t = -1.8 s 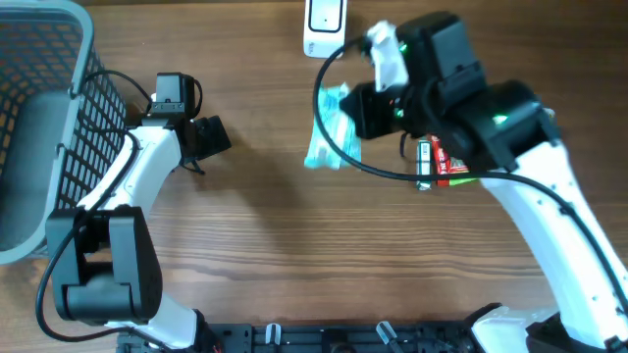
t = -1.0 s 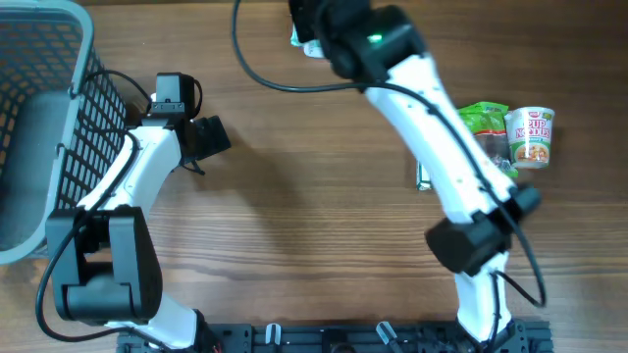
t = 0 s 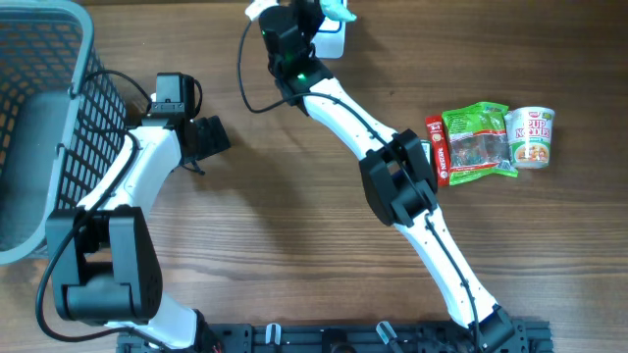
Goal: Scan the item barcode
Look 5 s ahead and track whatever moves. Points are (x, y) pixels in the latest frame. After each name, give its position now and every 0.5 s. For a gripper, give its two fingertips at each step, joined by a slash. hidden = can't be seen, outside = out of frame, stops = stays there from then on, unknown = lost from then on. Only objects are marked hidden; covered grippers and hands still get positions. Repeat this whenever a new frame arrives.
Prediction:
light teal packet: (334, 8) (334, 3) (333, 5) (332, 7) (333, 12) (333, 15) (331, 15) (329, 14) hidden hidden (438, 104)
robot's right gripper: outside outside outside (306, 2)/(307, 1) (313, 3)/(314, 2) (313, 6)/(315, 5) outside outside outside (337, 12)/(339, 10) (435, 84)/(438, 83)

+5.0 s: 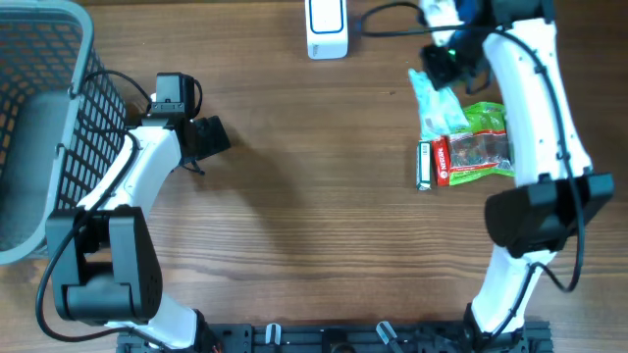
light teal packet: (438, 104) (434, 141) (431, 145) stops
slim green and white box: (424, 165) (414, 166) (408, 167) stops
robot's right gripper: (435, 84)/(438, 83) (438, 124)/(469, 121) (431, 101)/(476, 101) (432, 52)/(477, 51) (433, 29)/(482, 25) outside (545, 109)/outside (496, 178)/(579, 165) (476, 178)/(550, 167) (450, 183)/(504, 176) (451, 183)/(505, 178)

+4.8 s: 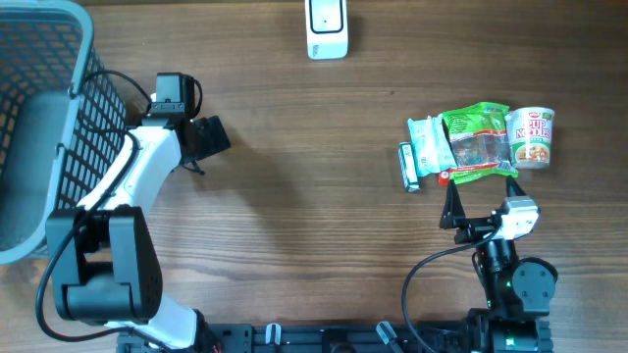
robot's left gripper: (175, 158)/(217, 141) (175, 158)/(217, 141) (168, 147)/(212, 128) (87, 130)/(147, 104) (73, 236)/(135, 213) (81, 214)/(139, 199) (117, 174)/(172, 177) (163, 192)/(207, 182) (162, 189)/(212, 185) stops

